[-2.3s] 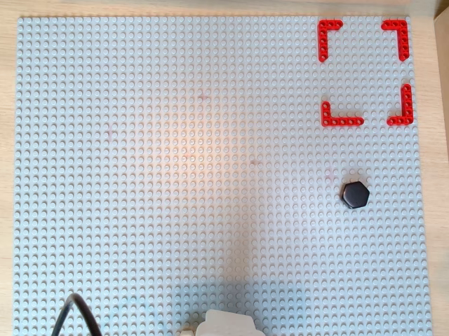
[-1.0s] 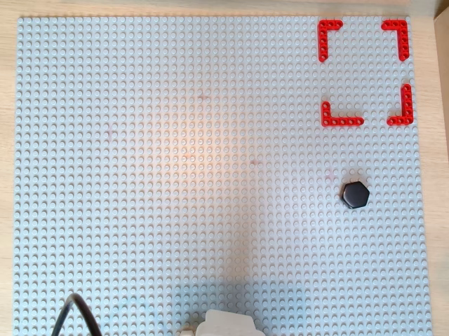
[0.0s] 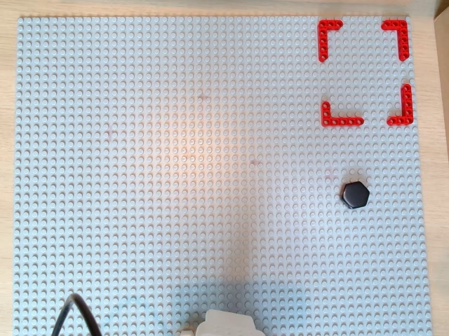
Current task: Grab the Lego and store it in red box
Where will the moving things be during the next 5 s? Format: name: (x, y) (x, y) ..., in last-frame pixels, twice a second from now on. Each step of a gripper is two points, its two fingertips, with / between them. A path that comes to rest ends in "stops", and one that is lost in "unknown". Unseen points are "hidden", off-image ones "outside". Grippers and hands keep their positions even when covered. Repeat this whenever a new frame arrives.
white robot gripper: outside outside (384, 165)/(365, 154) (380, 183)/(354, 170) (379, 197)/(349, 183) (379, 200)/(352, 186) (373, 194)/(348, 182) (367, 192)/(338, 179) (366, 194)/(336, 181) (367, 197)/(340, 185) (371, 194)/(345, 183)

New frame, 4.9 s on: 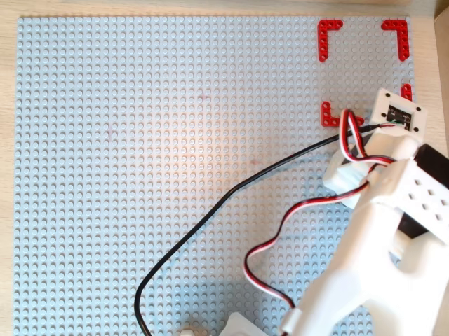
black hexagonal Lego piece: hidden hidden hidden (374, 62) hidden hidden hidden hidden (388, 101) stops
white robot gripper: (368, 200)/(342, 189) (385, 172)/(356, 161) (397, 141)/(367, 129) (392, 91)/(362, 81) (384, 80)/(352, 68) (376, 96)/(339, 80) (368, 111)/(325, 91) outside outside outside outside

